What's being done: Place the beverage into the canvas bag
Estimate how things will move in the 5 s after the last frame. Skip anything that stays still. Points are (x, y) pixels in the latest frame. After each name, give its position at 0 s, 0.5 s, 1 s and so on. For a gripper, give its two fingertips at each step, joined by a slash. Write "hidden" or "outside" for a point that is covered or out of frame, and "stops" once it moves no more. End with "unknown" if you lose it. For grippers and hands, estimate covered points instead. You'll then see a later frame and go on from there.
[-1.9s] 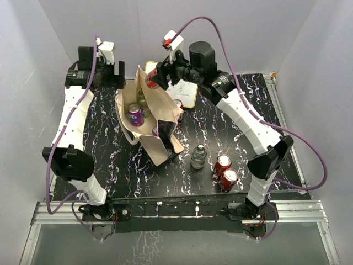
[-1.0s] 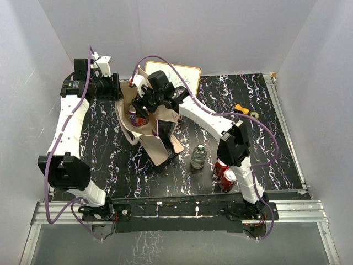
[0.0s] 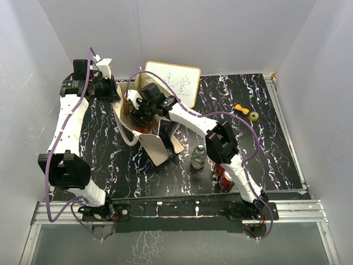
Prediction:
robot's left gripper: (119, 99)/(119, 99) (119, 99)/(120, 99) (119, 99)/(120, 99) (119, 100)/(120, 100) (119, 100)/(120, 100) (120, 98)/(121, 98) (120, 91)/(123, 92) (117, 79)/(129, 83) (145, 96)/(152, 106) (152, 116)/(155, 126) (160, 128)/(156, 143)
robot's right gripper: (136, 125)/(141, 114) (135, 125)/(139, 114) (134, 126)/(138, 115) (133, 127)/(139, 114) (130, 125)/(137, 110) (130, 113)/(138, 97) (146, 87)/(159, 71) (165, 104)/(178, 93) (169, 108)/(172, 106) (172, 99)/(173, 98) (176, 100)/(177, 99)

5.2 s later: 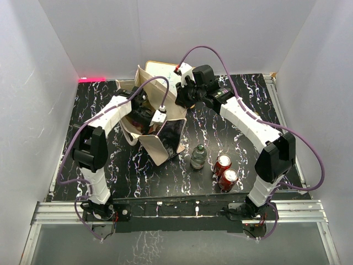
beige canvas bag: (152, 117) (153, 117) (154, 116) (151, 112) (153, 115) (154, 120) (151, 120) (150, 120) (148, 123) (150, 126) (150, 126)
robot's left gripper: (166, 130)/(160, 145) (173, 135)/(165, 147) (167, 138)/(166, 139) (160, 131)/(160, 132) (158, 130)/(156, 137) (154, 113)/(155, 127) (147, 106)/(151, 116) (139, 105)/(145, 114) (138, 111)/(144, 120) (140, 123)/(145, 134) (151, 129)/(152, 143)
robot's right gripper: (176, 102)/(177, 101) (177, 102)/(179, 101) (177, 102)/(178, 101) (177, 101)/(178, 100) (178, 105)/(179, 104) (179, 115)/(183, 108) (162, 95)/(168, 83) (155, 123)/(157, 116) (160, 146)/(159, 141) (165, 158)/(164, 154) (164, 156)/(164, 152)

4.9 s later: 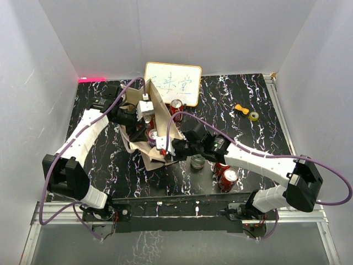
purple soda can: (154, 139) (154, 139) (154, 139) (154, 139) (151, 134) (150, 133) (150, 134) (152, 136) (156, 138) stops
robot's left gripper: (146, 126)/(149, 140) (153, 129)/(153, 143) (156, 128)/(156, 142) (152, 130)/(153, 140) (144, 129)/(146, 137) (145, 124)/(148, 132) (146, 126)/(148, 134) (150, 130)/(153, 138) (156, 126)/(159, 134) (160, 127)/(164, 134) (159, 118)/(165, 132)
robot's right gripper: (164, 158)/(164, 153) (164, 154)/(164, 150) (165, 150)/(165, 146) (166, 147)/(166, 144) (168, 145)/(168, 142) (169, 141)/(170, 136) (172, 128)/(176, 118) (174, 119)/(180, 109) (177, 116)/(183, 106) (179, 113)/(186, 103) (176, 109)/(186, 97)

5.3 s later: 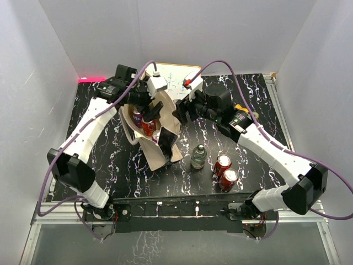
beige canvas bag: (152, 122) (152, 122) (152, 120) (152, 119) (152, 118) (156, 120) (158, 123) (157, 126) stops
purple soda can: (138, 118) (138, 118) hidden hidden hidden hidden hidden (138, 126) hidden (137, 126) (137, 126)
robot's left gripper: (152, 100)/(160, 117) (136, 89)/(142, 113) (131, 118)/(130, 141) (136, 123)/(135, 131) (137, 126)/(137, 127) (139, 124)/(138, 125) (139, 130)/(140, 131) (141, 129)/(141, 143) (144, 100)/(153, 118) (131, 73)/(150, 85) (128, 67)/(148, 79)
robot's right gripper: (173, 112)/(185, 101) (171, 108)/(177, 105) (170, 99)/(171, 99) (170, 99)/(172, 98) (171, 94)/(172, 93) (174, 90)/(175, 89) (177, 93)/(178, 92) (174, 100)/(177, 97) (175, 103)/(186, 89) (200, 142)/(211, 127) (196, 153)/(205, 142)

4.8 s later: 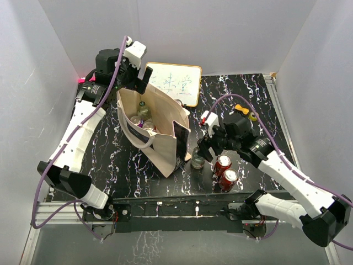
clear glass bottle: (199, 157) (199, 157) (199, 157) (199, 154) (201, 125) (197, 101) (168, 83) (153, 105) (153, 116) (153, 113) (153, 110)
robot's left gripper: (129, 69)/(149, 80) (127, 66)/(148, 78) (127, 64)/(148, 76) (127, 65)/(148, 77) (124, 68)/(144, 79) (117, 70)/(139, 80) (112, 77)/(133, 86) (108, 92)/(128, 99) (115, 105)/(134, 114) (119, 112)/(137, 123) (123, 117)/(139, 130)
robot's right gripper: (197, 152)/(207, 139) (196, 149)/(201, 143) (196, 149)/(201, 142) (196, 150)/(202, 144) (203, 138)/(207, 134) (195, 80)/(201, 75) (157, 75)/(161, 69) (147, 95)/(150, 89) (148, 108)/(151, 103) (147, 102)/(151, 96) (148, 98)/(151, 93)

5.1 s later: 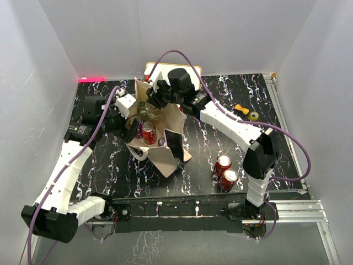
clear glass bottle: (153, 109) (156, 116) (155, 120) (154, 123) (154, 124) (152, 122) stops
robot's left gripper: (124, 119)/(139, 132) (125, 121)/(139, 136) (125, 122)/(139, 137) (126, 121)/(140, 136) (126, 120)/(140, 135) (127, 118)/(141, 132) (124, 107)/(141, 119) (128, 90)/(145, 102) (124, 78)/(143, 89) (122, 76)/(142, 88) (122, 76)/(142, 88)
robot's right gripper: (148, 99)/(151, 94) (151, 110)/(153, 105) (150, 115)/(152, 110) (147, 115)/(149, 110) (148, 117)/(150, 112) (142, 111)/(148, 99) (144, 112)/(150, 100) (151, 101)/(160, 88) (203, 125)/(218, 108) (214, 163)/(227, 147) (215, 168)/(227, 153)

